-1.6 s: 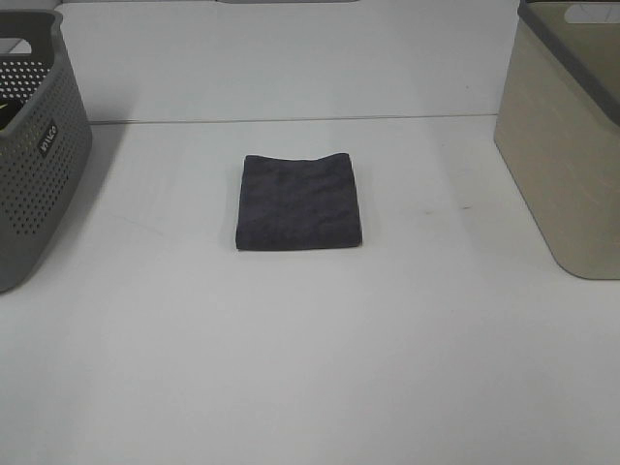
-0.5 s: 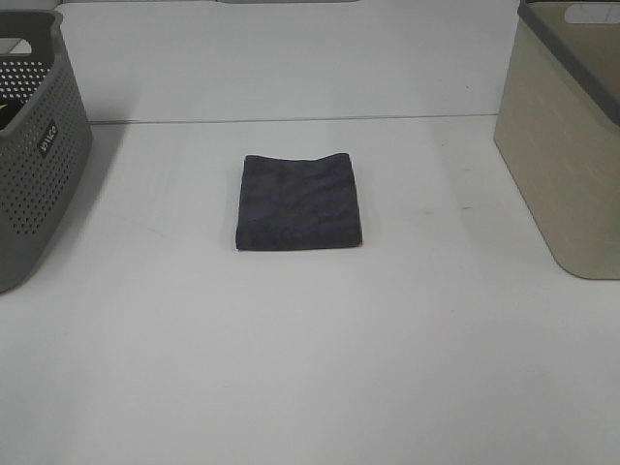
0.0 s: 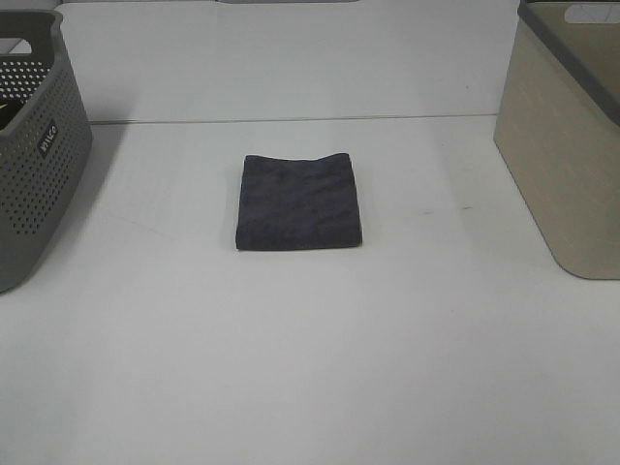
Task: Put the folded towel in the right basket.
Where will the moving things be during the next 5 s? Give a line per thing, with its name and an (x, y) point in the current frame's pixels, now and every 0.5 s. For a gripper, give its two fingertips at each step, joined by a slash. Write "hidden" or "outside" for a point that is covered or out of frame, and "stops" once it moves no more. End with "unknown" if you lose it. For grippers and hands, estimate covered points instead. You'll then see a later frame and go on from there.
black robot gripper: outside outside outside outside outside outside outside outside outside (361, 68)/(423, 70) (332, 151)/(389, 158)

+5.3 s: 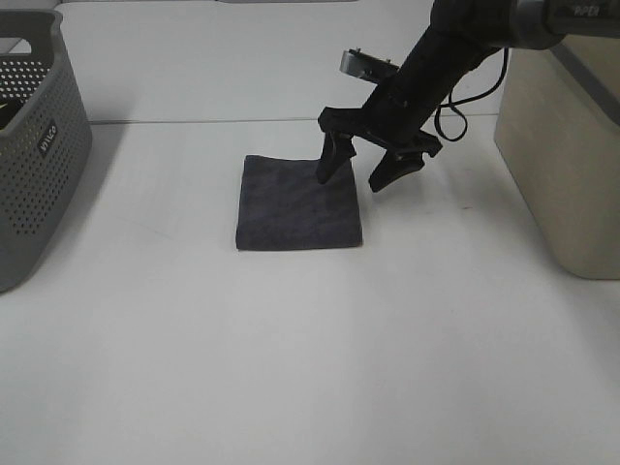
dark gray folded towel: (298, 202) (298, 202) (294, 199) (346, 128) (418, 33) (587, 15) hidden hidden hidden hidden hidden
black robot gripper: (321, 182)/(374, 190) (309, 199)/(361, 206) (322, 191)/(338, 192) outside outside outside outside outside outside outside outside

